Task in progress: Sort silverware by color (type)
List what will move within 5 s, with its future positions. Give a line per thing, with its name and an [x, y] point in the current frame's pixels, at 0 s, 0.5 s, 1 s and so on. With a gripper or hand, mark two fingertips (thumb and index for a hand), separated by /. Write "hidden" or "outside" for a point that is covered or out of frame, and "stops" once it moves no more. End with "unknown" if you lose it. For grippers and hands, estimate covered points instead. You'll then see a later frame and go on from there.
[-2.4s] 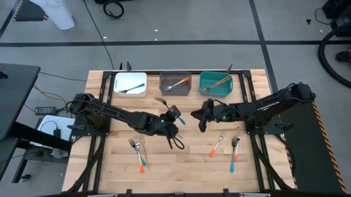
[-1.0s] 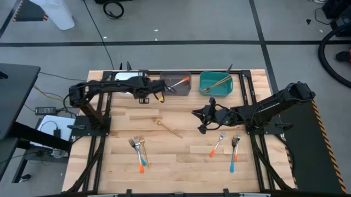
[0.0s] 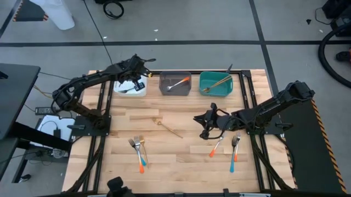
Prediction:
robot's left gripper: [138, 75]/[139, 75] [138, 76]/[138, 76] [136, 78]/[136, 78] [134, 80]/[135, 81] [134, 80]/[135, 82] [134, 82]/[135, 85] [138, 86]/[139, 88] [142, 89]/[142, 92] [154, 105]/[154, 108] [159, 113]/[158, 118] [163, 121]/[161, 126]

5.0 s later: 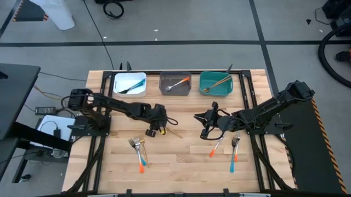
gold fork: [167, 127] [167, 127] [167, 126] hidden hidden hidden hidden [182, 115] [184, 116] [185, 116] [188, 117]
robot's left gripper: [163, 121]/[161, 126] [162, 124]/[161, 127] [162, 126]/[162, 126] [166, 120]/[166, 120] [170, 118]/[170, 118] [175, 114]/[175, 114] [177, 111]/[177, 112] [180, 116]/[180, 116] [183, 117]/[183, 117] [183, 117]/[183, 117] [181, 115]/[181, 119]
robot's right gripper: [194, 116]/[195, 115] [194, 116]/[195, 115] [193, 117]/[194, 115] [194, 116]/[194, 114] [194, 116]/[195, 114] [193, 116]/[193, 115] [187, 118]/[187, 117] [189, 115]/[189, 112] [189, 115]/[188, 113] [189, 114]/[189, 114] [188, 117]/[188, 117]

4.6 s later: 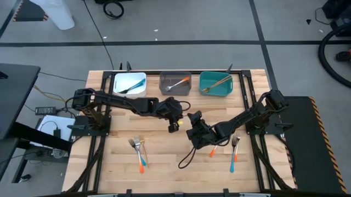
gold fork: [185, 116] [189, 117] [195, 115] [197, 112] [196, 105] [204, 93] [207, 89] [214, 83] [215, 84] stops
robot's left gripper: [182, 116]/[183, 118] [179, 114]/[179, 118] [172, 110]/[173, 114] [166, 110]/[167, 114] [161, 112]/[162, 116] stops
robot's right gripper: [188, 114]/[188, 114] [188, 117]/[188, 117] [193, 116]/[193, 115] [197, 112]/[197, 111] [202, 104]/[202, 103] [205, 94]/[205, 92] [212, 89]/[212, 88] [220, 81]/[219, 80] [220, 82]/[219, 81] [218, 85]/[217, 84] [219, 86]/[218, 84]

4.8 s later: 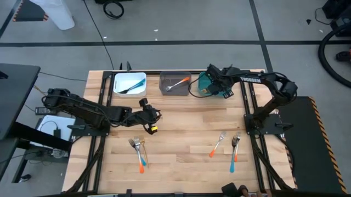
robot's right gripper: [220, 86]/[219, 85] [218, 83]/[217, 80] [210, 90]/[211, 86] [203, 103]/[205, 100] [205, 119]/[207, 117] [214, 131]/[217, 129] [215, 138]/[218, 137] [215, 139]/[221, 139] [215, 143]/[221, 143] [218, 144]/[223, 143] [219, 144]/[219, 144]

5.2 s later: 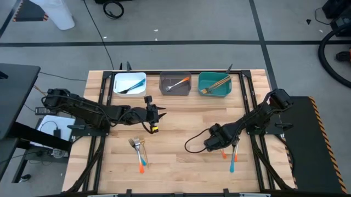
orange-handled fork: [220, 145] [216, 141] [210, 136] [205, 129] [200, 122] [200, 115] [202, 107] [205, 99] [200, 91] [197, 86] [194, 80]
robot's left gripper: [166, 108]/[166, 113] [168, 115]/[168, 120] [165, 117]/[166, 121] [163, 114]/[163, 118] [156, 106]/[156, 110] [147, 111]/[147, 116] [145, 114]/[145, 119] [147, 111]/[148, 116] [150, 106]/[151, 111] [155, 101]/[156, 106] [156, 102]/[157, 107]
robot's right gripper: [219, 144]/[219, 144] [213, 141]/[213, 140] [211, 135]/[211, 135] [210, 126]/[210, 126] [203, 118]/[203, 118] [200, 112]/[200, 112] [203, 104]/[203, 104] [206, 98]/[206, 98] [198, 90]/[198, 90] [195, 85]/[195, 85] [193, 78]/[193, 78]

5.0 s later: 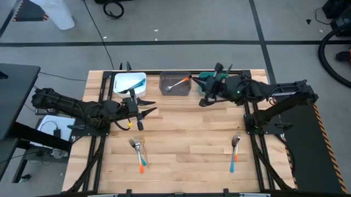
orange-handled fork: [194, 80] [184, 76] [175, 72] [174, 74] [175, 77] [175, 79] stops
human hand: outside outside outside outside outside [203, 196]/[211, 190] [192, 194]/[209, 186] [190, 193]/[208, 185] [192, 190]/[210, 183] [192, 189]/[210, 182] [194, 191]/[211, 185]
robot's left gripper: [156, 102]/[157, 107] [153, 99]/[155, 104] [148, 95]/[150, 100] stops
robot's right gripper: [193, 78]/[193, 78] [182, 71]/[182, 71] [177, 70]/[177, 70] [173, 71]/[173, 71] [175, 74]/[175, 73] [172, 81]/[172, 81] [175, 83]/[175, 83] [172, 83]/[172, 82] [173, 81]/[173, 80] stops

